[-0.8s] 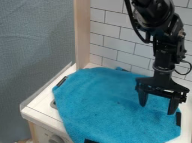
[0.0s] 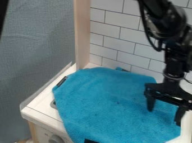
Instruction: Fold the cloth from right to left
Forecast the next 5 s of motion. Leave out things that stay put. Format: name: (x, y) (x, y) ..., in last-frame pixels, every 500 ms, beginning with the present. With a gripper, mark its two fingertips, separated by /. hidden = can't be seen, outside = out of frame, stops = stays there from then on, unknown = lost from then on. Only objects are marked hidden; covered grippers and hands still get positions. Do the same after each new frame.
blue cloth: (116, 107) (116, 107) (116, 107) (119, 108) (123, 108) (124, 108) (122, 108) (118, 107) (113, 106) (109, 104) (109, 104)
black robot gripper: (150, 111)/(177, 122) (159, 114)/(185, 125) (168, 117)/(191, 129) (176, 122)/(191, 130) (183, 127)/(191, 130) (184, 127)/(189, 128) (179, 123)/(184, 124) (164, 113)/(169, 114) (143, 99)/(147, 99) (125, 87)/(130, 86) (119, 84)/(130, 86)

